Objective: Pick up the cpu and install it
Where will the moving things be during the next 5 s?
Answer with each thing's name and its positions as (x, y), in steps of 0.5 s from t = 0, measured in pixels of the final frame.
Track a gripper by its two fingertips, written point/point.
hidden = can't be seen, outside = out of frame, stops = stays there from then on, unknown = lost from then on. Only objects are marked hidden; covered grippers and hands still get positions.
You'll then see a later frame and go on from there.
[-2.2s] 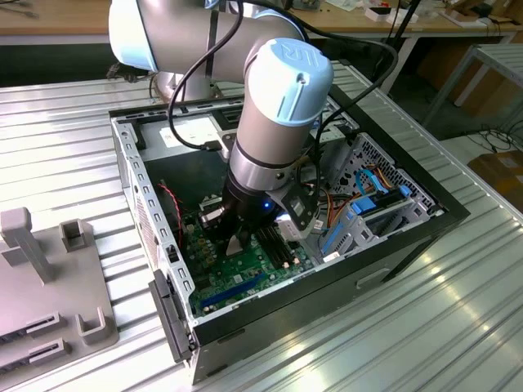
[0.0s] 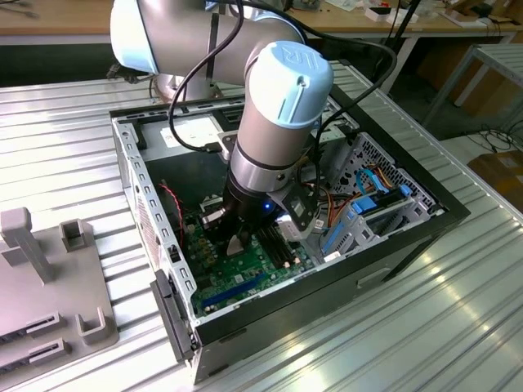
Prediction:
gripper: (243, 242)/(224, 248) (243, 241)/(224, 248) (244, 241)/(225, 247) (244, 239)/(225, 245) (244, 238)/(225, 245) (244, 238)/(225, 245) (242, 238)/(227, 243) (234, 241)/(234, 241) stops

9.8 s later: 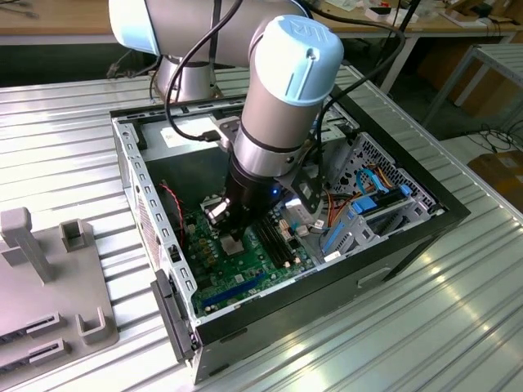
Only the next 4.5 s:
gripper: (236, 236)/(236, 236) (237, 232)/(237, 232) (241, 231)/(240, 231) (241, 227)/(241, 227) (242, 221)/(242, 221) (242, 220)/(242, 220) (242, 220)/(242, 220) (245, 219)/(245, 219) stops

